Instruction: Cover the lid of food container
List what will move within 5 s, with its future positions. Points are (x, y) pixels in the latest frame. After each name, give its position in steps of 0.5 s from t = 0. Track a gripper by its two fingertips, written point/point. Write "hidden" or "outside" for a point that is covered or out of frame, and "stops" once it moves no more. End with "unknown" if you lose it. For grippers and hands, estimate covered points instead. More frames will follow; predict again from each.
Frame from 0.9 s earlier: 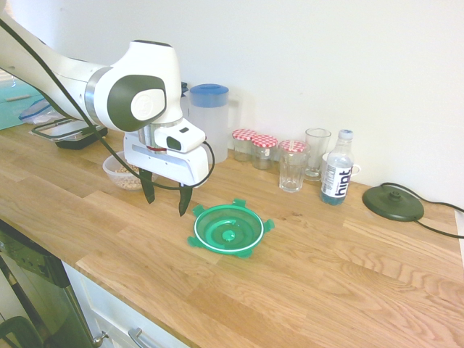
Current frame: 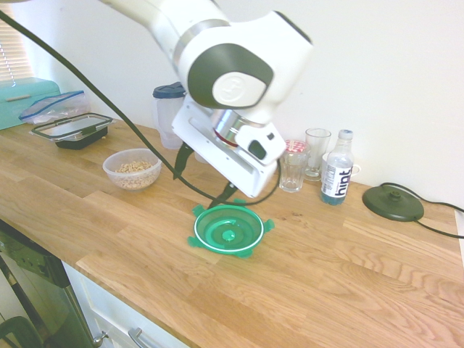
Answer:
green plastic lid: (228, 229) (228, 229) (228, 229) (228, 229) (228, 228) (227, 228) (224, 226) (224, 212) (206, 156) (163, 125) (135, 125)
gripper: (212, 208)/(184, 182) (251, 242)/(226, 209) (262, 254)/(239, 224) (255, 244)/(233, 216) (252, 247)/(233, 221) (247, 246)/(238, 233) (244, 241)/(242, 238) (251, 221)/(251, 221) (233, 141)/(233, 141) (184, 95)/(184, 95) (124, 92)/(124, 92)

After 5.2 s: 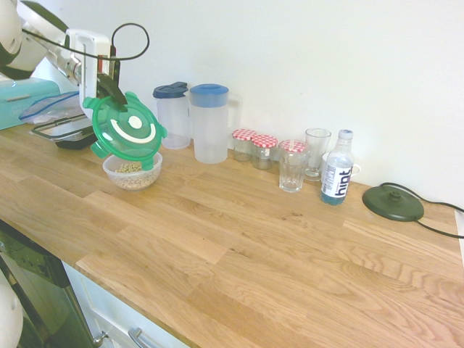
green plastic lid: (128, 130) (129, 133) (131, 136) (133, 140) (132, 145) (128, 147) (124, 152) (121, 158) (118, 159) (115, 161) (113, 162)
clear bowl of cereal: (133, 170) (133, 170) (133, 170) (133, 170) (132, 170) (130, 170) (125, 170) (124, 171) (121, 172) (118, 172) (116, 173)
gripper: (123, 102)/(123, 102) (123, 97)/(123, 97) (125, 113)/(125, 113) (128, 117)/(128, 117) (127, 124)/(127, 124) (121, 128)/(121, 128) (113, 137)/(113, 141) (103, 141)/(98, 153) (89, 135)/(79, 155) (52, 143)/(31, 158) (64, 141)/(28, 147)

